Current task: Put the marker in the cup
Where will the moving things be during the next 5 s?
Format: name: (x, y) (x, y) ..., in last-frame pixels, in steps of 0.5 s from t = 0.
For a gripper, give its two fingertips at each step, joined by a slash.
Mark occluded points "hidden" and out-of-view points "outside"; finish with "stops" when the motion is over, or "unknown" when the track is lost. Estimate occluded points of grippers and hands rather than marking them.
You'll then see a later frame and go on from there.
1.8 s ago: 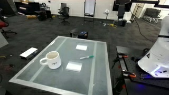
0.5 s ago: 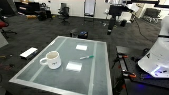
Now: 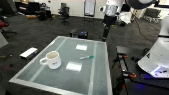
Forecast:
marker with green cap: (87, 57) (87, 57) (87, 57) (87, 57) (87, 57) (87, 57) (87, 57) (87, 57) (87, 57) (86, 56) (84, 52)
gripper: (104, 36)/(103, 41) (97, 41)/(97, 47) (90, 44)/(90, 50) (86, 46)/(87, 53) (85, 50)/(85, 56) (84, 51)/(85, 58) (84, 51)/(85, 58) (84, 53)/(85, 58) (84, 55)/(84, 59) (82, 56)/(82, 57) (79, 54)/(79, 55)

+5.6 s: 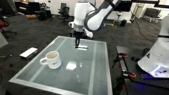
marker with green cap: (81, 47) (82, 41) (82, 35) (81, 38) (80, 41) (76, 40) (74, 40) (66, 39) (56, 39) (51, 41) (48, 43)
gripper: (76, 47)/(76, 48) (77, 40)/(77, 41) (77, 35)/(77, 36) (78, 38)/(78, 39) (76, 42)/(76, 43) (71, 39)/(71, 40) (71, 39)/(70, 40) (61, 38)/(61, 39) (51, 38)/(52, 38) (45, 39)/(46, 39) (43, 39)/(45, 40)

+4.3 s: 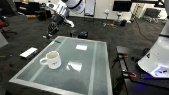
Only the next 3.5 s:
marker with green cap: (52, 40) (49, 42) (47, 45) (45, 49) (48, 55) (53, 61) stops
gripper: (47, 38)/(48, 39) (43, 39)/(44, 39) (42, 43)/(44, 43) (40, 48)/(42, 49) (41, 50)/(43, 51) (39, 48)/(47, 51) (34, 40)/(47, 45) (34, 38)/(47, 43)

